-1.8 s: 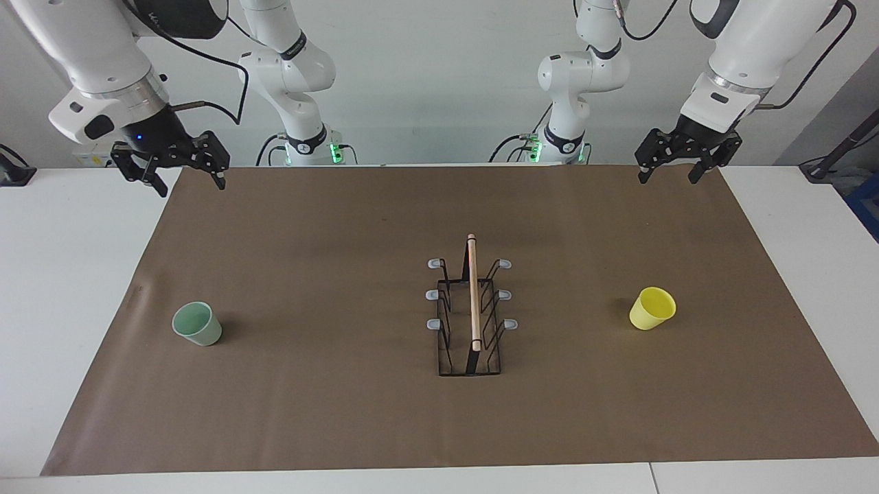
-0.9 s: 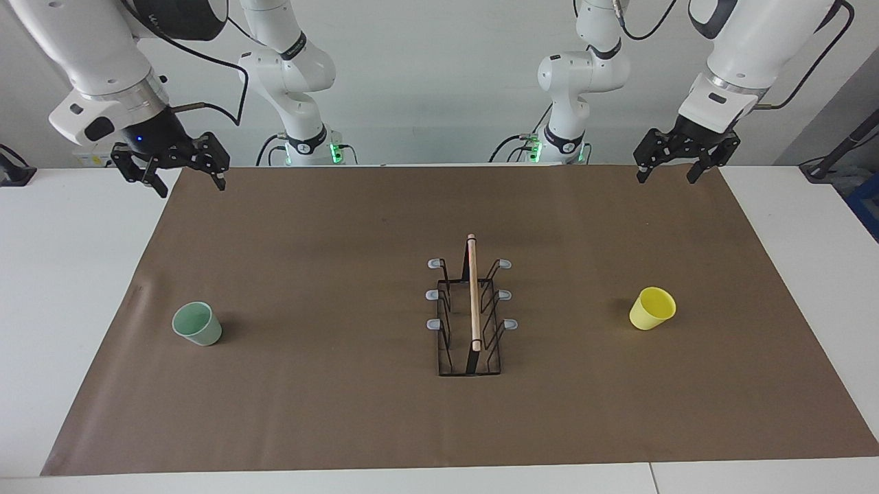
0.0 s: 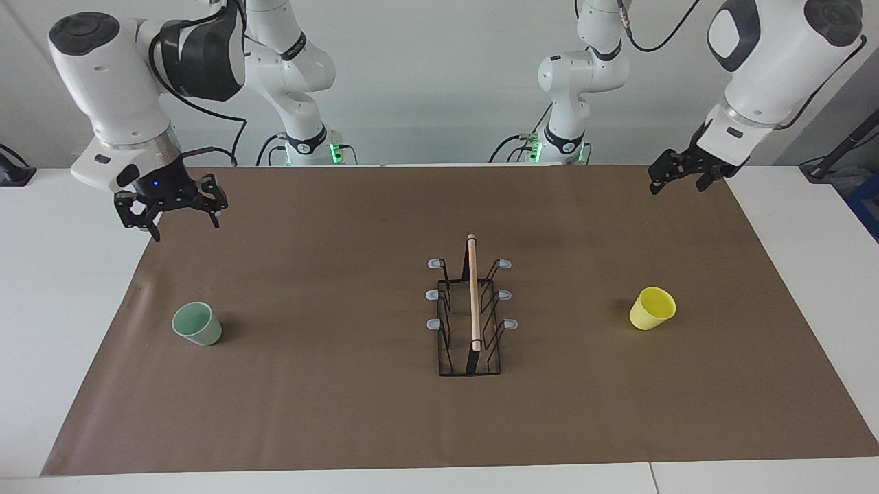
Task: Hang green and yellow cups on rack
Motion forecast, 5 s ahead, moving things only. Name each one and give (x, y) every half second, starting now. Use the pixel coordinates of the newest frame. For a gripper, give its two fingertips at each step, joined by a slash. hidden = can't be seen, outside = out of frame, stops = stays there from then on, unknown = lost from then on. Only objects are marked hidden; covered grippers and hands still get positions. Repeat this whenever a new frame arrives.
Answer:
robot's left gripper: (656, 190)/(699, 187) (703, 221)/(724, 207) (721, 266)/(702, 235) (720, 284)/(688, 256) (697, 292)/(663, 269) (687, 300)/(651, 278) (678, 310)/(642, 288) (674, 321)/(637, 300) (671, 330)/(633, 309) (664, 333)/(627, 314) (659, 334)/(632, 321)
robot's right gripper: (160, 236)/(214, 225) (164, 246)/(209, 221) (170, 252)/(193, 219) (209, 294)/(209, 258) (234, 320)/(230, 286) (244, 333)/(239, 301) (224, 339)/(218, 309) (209, 341)/(204, 312) (199, 343)/(194, 314) (197, 343)/(191, 314) (188, 345)/(179, 318)

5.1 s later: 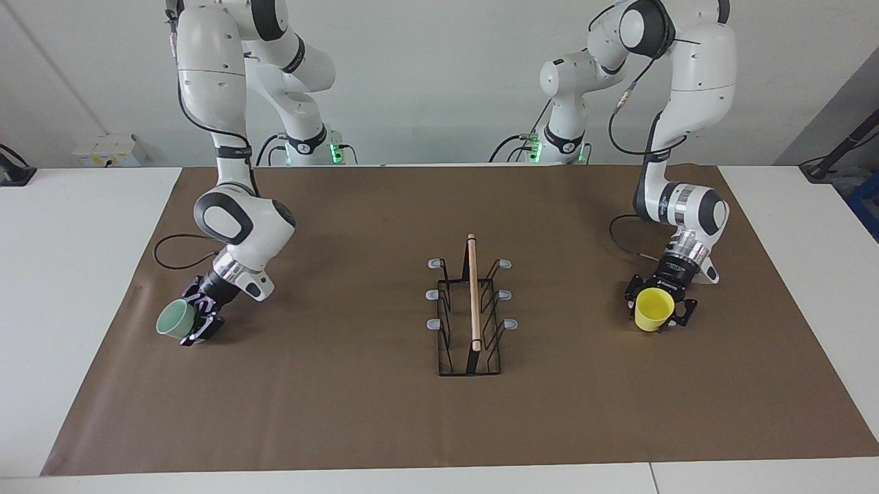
green cup: (181, 320) (181, 320) (179, 318) (184, 314) (199, 300) (229, 282) (271, 268) (278, 260) (273, 252) (247, 244) (220, 219)
yellow cup: (654, 309) (655, 301) (642, 284) (611, 258) (586, 245) (568, 235) (558, 229) (540, 233) (523, 236) (511, 237) (523, 242)
robot's left gripper: (659, 334)/(632, 321) (658, 328)/(638, 311) (650, 312)/(636, 291) (624, 283)/(614, 260) (600, 264)/(593, 242) (587, 251)/(583, 229) (578, 244)/(573, 222) (562, 243)/(557, 220) (543, 251)/(540, 229) (530, 252)/(529, 230) (546, 255)/(544, 233)
robot's right gripper: (186, 345)/(178, 320) (185, 344)/(179, 324) (181, 344)/(177, 324) (184, 338)/(185, 319) (196, 322)/(203, 300) (224, 302)/(237, 279) (264, 287)/(282, 264) (298, 280)/(318, 256) (276, 277)/(295, 250) (252, 270)/(270, 243) (229, 243)/(246, 214)

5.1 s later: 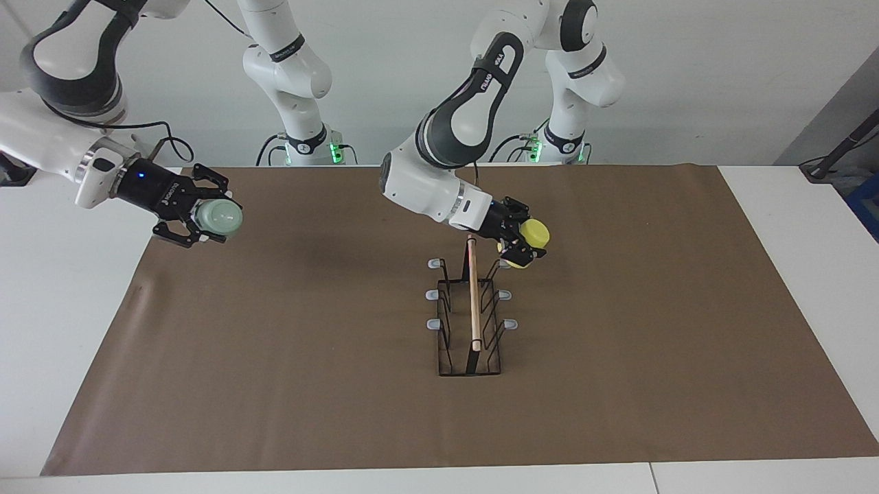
green cup: (217, 215) (221, 215) (242, 221) (273, 232) (330, 247) (386, 250) (416, 254) (432, 254) (434, 261) (440, 259) (440, 264)
yellow cup: (525, 243) (515, 248) (503, 250) (498, 273) stops
robot's left gripper: (546, 256)/(543, 234) (532, 262)/(531, 240) (521, 263)/(522, 242) (517, 267)/(518, 235) (547, 269)/(546, 235) (632, 285)/(628, 246) (680, 305)/(681, 266) (695, 306)/(713, 281) (656, 236)/(697, 231) (648, 182)/(693, 183) (650, 182)/(695, 184)
robot's right gripper: (229, 241)/(244, 212) (230, 236)/(246, 208) (253, 240)/(267, 212) (280, 252)/(295, 224) (339, 267)/(355, 239) (391, 271)/(410, 246) (414, 277)/(434, 254) (438, 272)/(457, 249) (436, 281)/(456, 259) (441, 277)/(461, 255) (446, 290)/(463, 268)

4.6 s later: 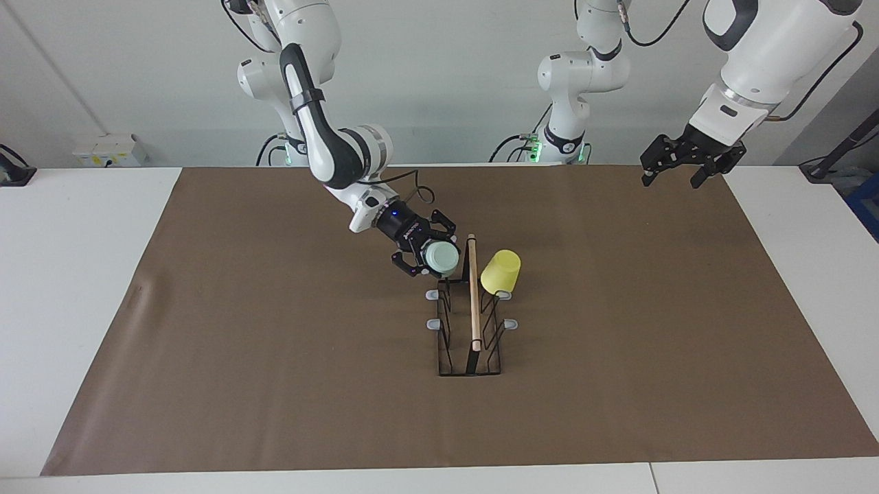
green cup: (441, 258) (440, 265) (440, 272) stops
robot's right gripper: (443, 277)/(462, 255) (446, 290)/(463, 269) (437, 294)/(461, 264) (426, 288)/(456, 259) (385, 304)/(415, 278) (339, 318)/(359, 294) (298, 309)/(305, 282) (275, 281)/(275, 246) (264, 248)/(279, 209) (250, 222)/(281, 188) (249, 208)/(289, 185)

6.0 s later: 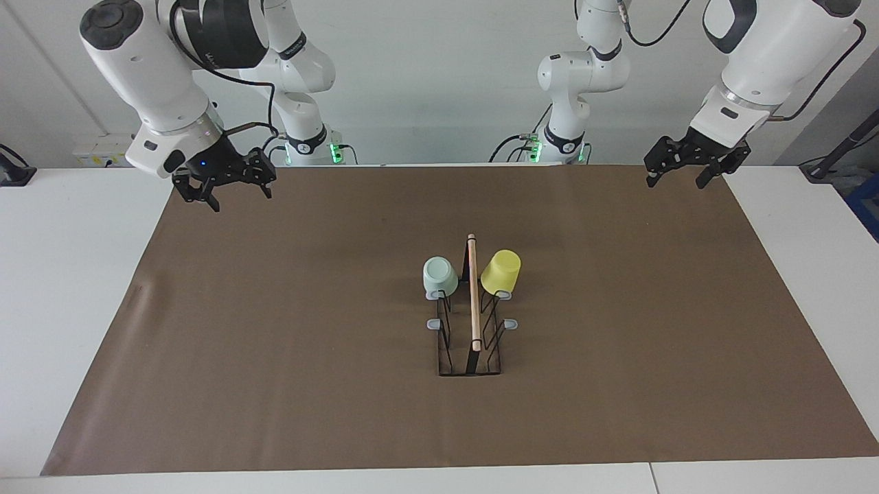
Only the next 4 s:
robot's right gripper: (219, 207)/(267, 195) (217, 199)/(265, 191) (213, 198)/(262, 190) (207, 200)/(256, 194) (198, 200)/(247, 194) (196, 195)/(246, 188) (194, 189)/(244, 183) stops

